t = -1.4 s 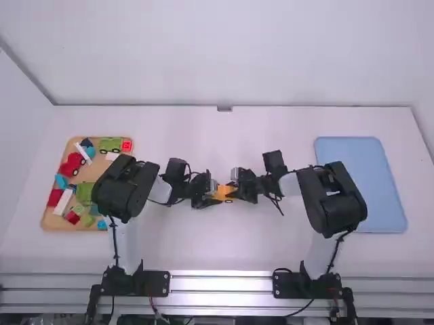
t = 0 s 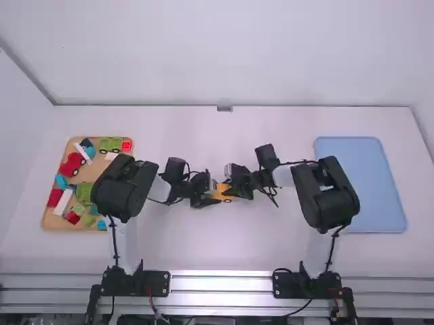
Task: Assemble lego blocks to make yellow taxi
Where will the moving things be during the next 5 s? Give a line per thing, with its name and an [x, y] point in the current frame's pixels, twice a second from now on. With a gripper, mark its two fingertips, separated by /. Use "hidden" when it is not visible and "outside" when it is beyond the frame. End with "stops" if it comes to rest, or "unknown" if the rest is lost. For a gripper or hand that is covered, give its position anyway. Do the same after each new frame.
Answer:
yellow lego taxi: [222, 192] [220, 189] [220, 188] [219, 188] [220, 188] [220, 189] [221, 189] [218, 188] [214, 187] [210, 184] [224, 173]
robot's left gripper: [219, 186]/[221, 201] [220, 183]/[221, 198] [219, 182]/[220, 196] [219, 182]/[219, 196] [219, 182]/[220, 197] [220, 183]/[221, 197] [220, 178]/[222, 202] [214, 177]/[217, 201] [192, 168]/[199, 192] [167, 158]/[182, 180] [163, 157]/[180, 177]
robot's right gripper: [223, 193]/[223, 187] [223, 191]/[223, 184] [221, 189]/[222, 182] [220, 188]/[221, 181] [219, 191]/[220, 182] [219, 187]/[220, 177] [235, 192]/[237, 171] [231, 195]/[234, 171] [215, 200]/[218, 177] [204, 196]/[208, 174] [212, 184]/[215, 173]

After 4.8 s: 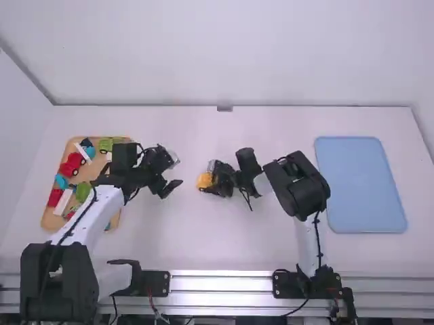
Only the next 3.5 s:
yellow lego taxi: [210, 182] [246, 159] [292, 170] [338, 181] [347, 184] hidden hidden [347, 184]
robot's left gripper: [166, 159]/[182, 181] [159, 153]/[178, 173] [158, 149]/[178, 169] [159, 147]/[178, 166] [148, 140]/[174, 154] [141, 135]/[172, 149] [124, 160]/[148, 164] [135, 184]/[147, 185]
robot's right gripper: [205, 187]/[207, 175] [239, 165]/[246, 155] [323, 156]/[338, 154] [337, 169]/[362, 174] [333, 159]/[363, 162] [315, 144]/[348, 140] [303, 142]/[328, 140] [306, 165]/[320, 166]

